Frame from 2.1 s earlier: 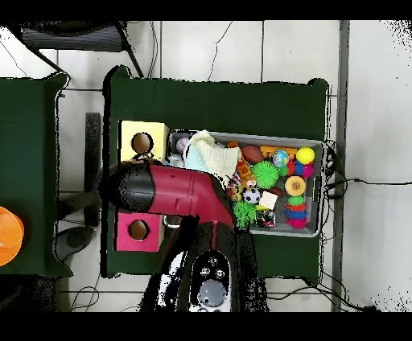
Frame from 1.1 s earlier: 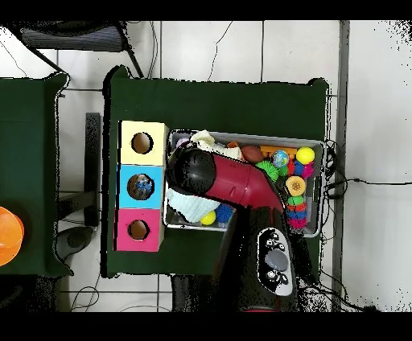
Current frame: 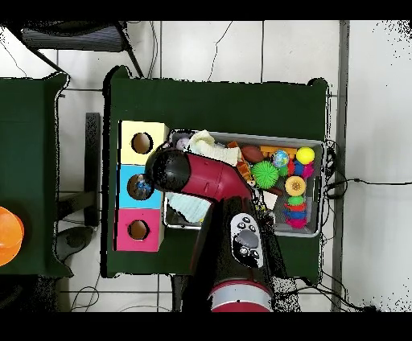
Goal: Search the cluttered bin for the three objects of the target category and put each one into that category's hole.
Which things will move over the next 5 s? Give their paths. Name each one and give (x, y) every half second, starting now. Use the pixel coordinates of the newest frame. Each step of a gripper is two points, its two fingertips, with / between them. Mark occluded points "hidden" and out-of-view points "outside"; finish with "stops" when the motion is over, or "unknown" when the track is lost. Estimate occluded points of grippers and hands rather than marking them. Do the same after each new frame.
gripper: (171, 150)/(180, 160) (170, 151)/(179, 160) (171, 157)/(181, 166) (176, 174)/(185, 184) (185, 165)/(193, 175) (189, 142)/(197, 153) (180, 142)/(189, 153) (172, 152)/(181, 163) (174, 158)/(183, 167) (176, 155)/(184, 165) (174, 155)/(183, 164)

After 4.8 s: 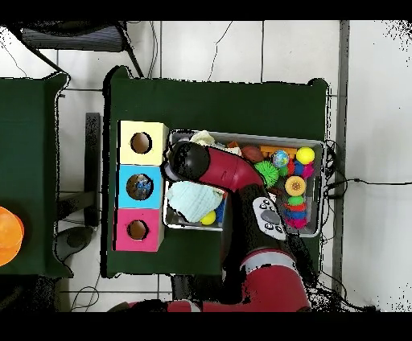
gripper: (174, 155)/(183, 164) (173, 160)/(182, 169) (172, 162)/(181, 171) (174, 174)/(175, 176) (177, 197)/(177, 197) (183, 189)/(183, 189) (183, 171)/(193, 179) (184, 168)/(194, 177) (183, 176)/(193, 184) (181, 181)/(190, 191) (181, 179)/(188, 189)

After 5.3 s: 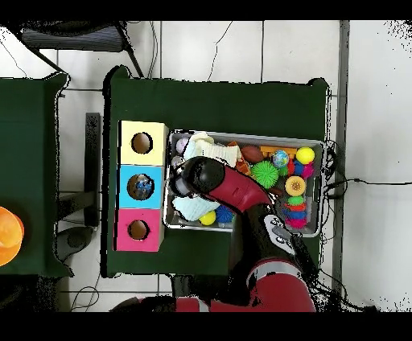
gripper: (182, 176)/(188, 187) (181, 180)/(188, 190) (180, 182)/(187, 193) (179, 184)/(185, 195) (186, 182)/(194, 192) (183, 180)/(192, 189) (176, 176)/(185, 185) (174, 178)/(184, 186) (173, 180)/(183, 186) (174, 176)/(185, 182) (175, 175)/(185, 180)

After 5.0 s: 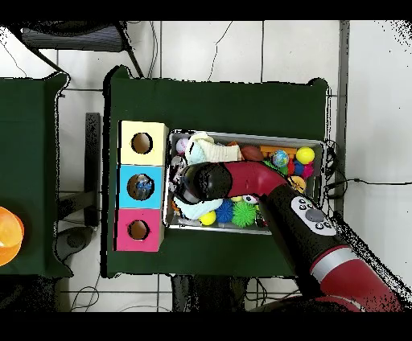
small grey and blue figurine: (175, 183) (175, 184) (178, 188) (179, 195) stops
gripper: (175, 175)/(185, 180) (176, 175)/(187, 180) (179, 179)/(189, 184) (179, 188)/(190, 193) (177, 199)/(183, 202) (182, 200)/(182, 200) (180, 185)/(186, 188) (176, 181)/(187, 187) (177, 187)/(188, 192) (182, 192)/(193, 194) (175, 203)/(186, 203)

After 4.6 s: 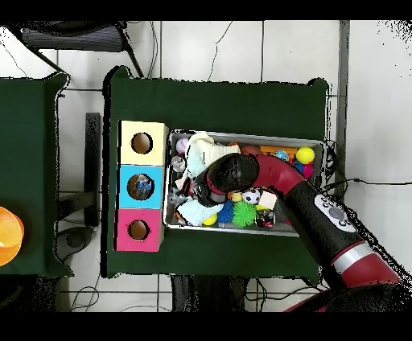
gripper: (181, 193)/(192, 195) (174, 204)/(185, 203) (166, 199)/(177, 199) (170, 168)/(180, 169) (168, 171)/(179, 171) (168, 185)/(179, 184) (170, 189)/(181, 188) (176, 189)/(188, 188) (179, 191)/(191, 189) (178, 191)/(189, 190) (177, 195)/(189, 194)

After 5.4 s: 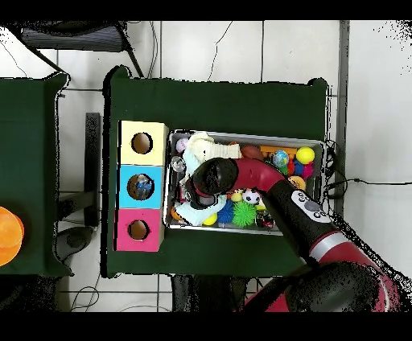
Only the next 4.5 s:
small grey and blue figurine: (182, 193) (182, 193) (182, 194) (187, 194) hidden hidden hidden (191, 207) hidden hidden
small orange basketball: (180, 212) (180, 212) (180, 212) (181, 214) (182, 208) (181, 197) (181, 196) (181, 196) hidden hidden
gripper: (176, 199)/(187, 199) (176, 199)/(187, 199) (178, 199)/(186, 199) (182, 199)/(189, 199) (196, 190)/(202, 190) (207, 177)/(207, 177) (205, 176)/(205, 176) (197, 187)/(197, 187) (184, 200)/(184, 200) (161, 203)/(161, 203)

